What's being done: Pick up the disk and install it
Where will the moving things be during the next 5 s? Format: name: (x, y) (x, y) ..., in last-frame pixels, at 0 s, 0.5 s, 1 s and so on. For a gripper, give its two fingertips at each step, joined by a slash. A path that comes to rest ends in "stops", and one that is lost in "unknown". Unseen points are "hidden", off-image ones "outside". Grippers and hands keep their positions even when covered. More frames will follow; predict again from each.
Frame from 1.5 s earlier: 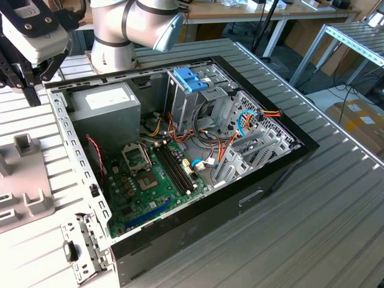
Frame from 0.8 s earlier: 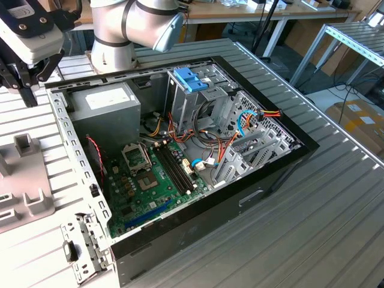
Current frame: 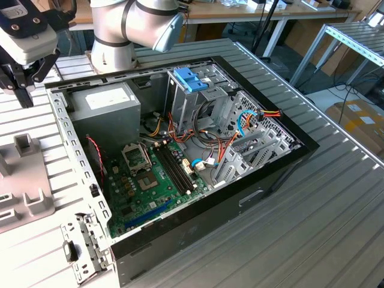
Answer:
gripper: (30, 107)/(29, 107) (28, 108)/(27, 108) (25, 108)/(24, 108) (23, 109)/(22, 109) (20, 109)/(20, 109) (19, 110)/(18, 110) (17, 110)/(17, 110) (16, 110)/(16, 110) (13, 111)/(12, 111) (10, 112)/(10, 112) (8, 112)/(7, 112)

